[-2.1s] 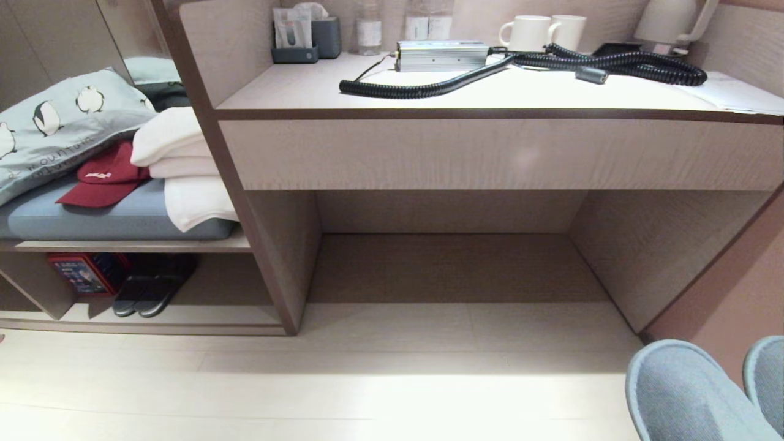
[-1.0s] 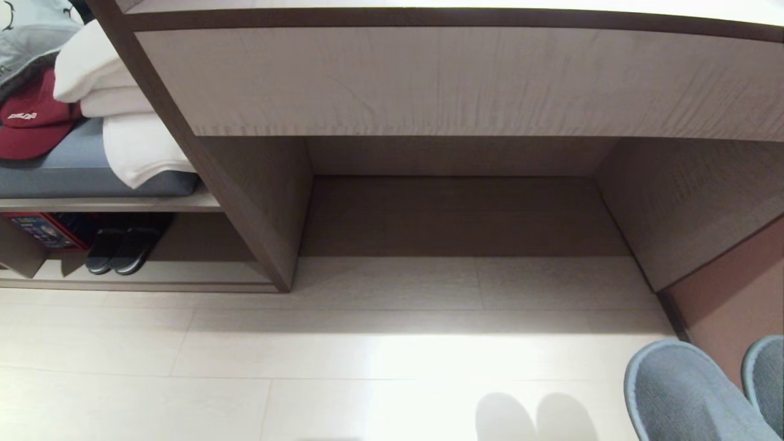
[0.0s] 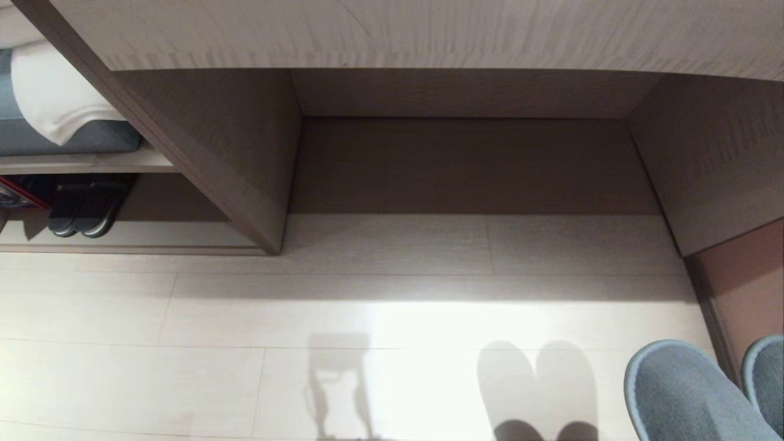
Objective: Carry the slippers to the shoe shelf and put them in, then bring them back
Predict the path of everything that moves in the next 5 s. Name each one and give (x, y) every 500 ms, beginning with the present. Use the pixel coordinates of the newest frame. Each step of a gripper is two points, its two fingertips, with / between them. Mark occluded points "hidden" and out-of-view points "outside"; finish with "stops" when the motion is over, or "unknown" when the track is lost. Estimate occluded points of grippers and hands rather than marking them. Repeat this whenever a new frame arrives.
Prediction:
pair of gray slippers: (725, 407) (725, 407) (725, 407) (724, 407) (724, 407) (724, 407) (724, 406) (726, 393) (728, 314) (693, 155) (610, 164)
robot's right gripper: outside outside outside outside outside outside outside outside outside (703, 138)/(705, 137) (622, 152)/(659, 147)

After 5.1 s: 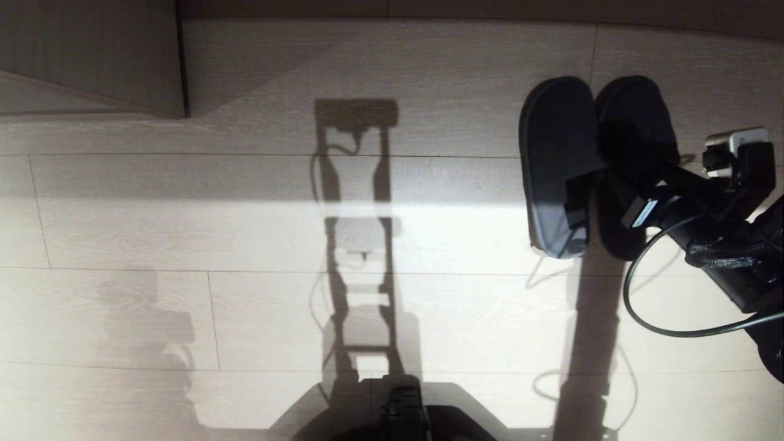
pair of gray slippers: (599, 165) (597, 164) (595, 163) (595, 163) (593, 165) (584, 171) (570, 181) (548, 202) (531, 222) (519, 241) (510, 258)
robot's right gripper: (613, 164)/(654, 157) (595, 204)/(652, 194) (641, 203)/(697, 192) outside outside outside stops

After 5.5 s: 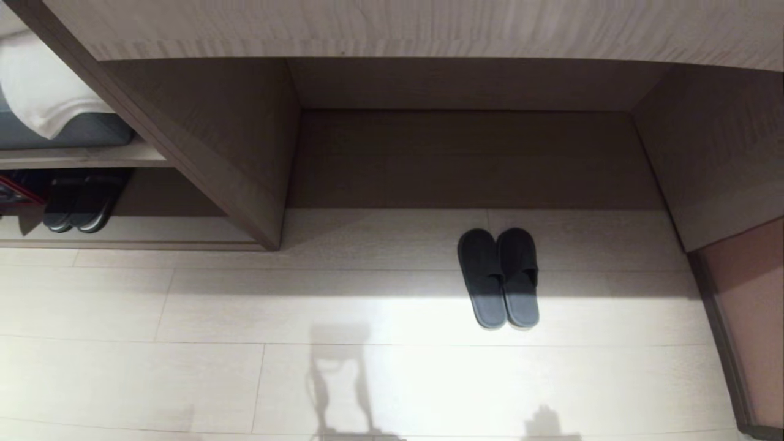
pair of gray slippers: (500, 277) (494, 294) (489, 312) (485, 330) (483, 348) (482, 366) (482, 378) (483, 383) (499, 386) (527, 385) (554, 384)

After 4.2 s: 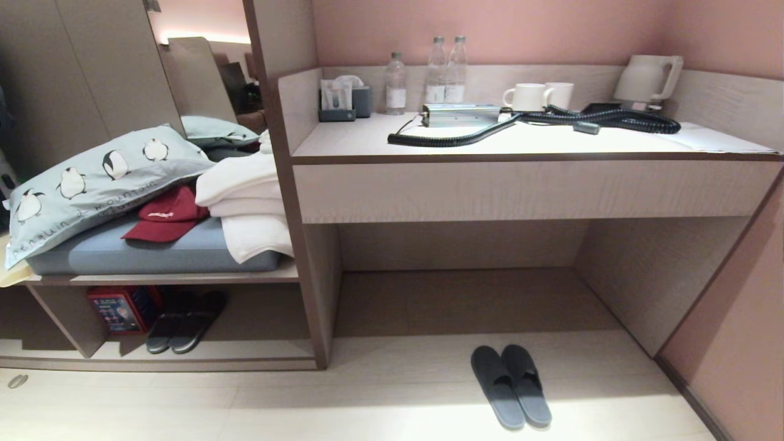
pair of gray slippers: (511, 386) (538, 385) (565, 383) (580, 381) (572, 361) (559, 339) (547, 320) (538, 303) (530, 288) (522, 274) (516, 262)

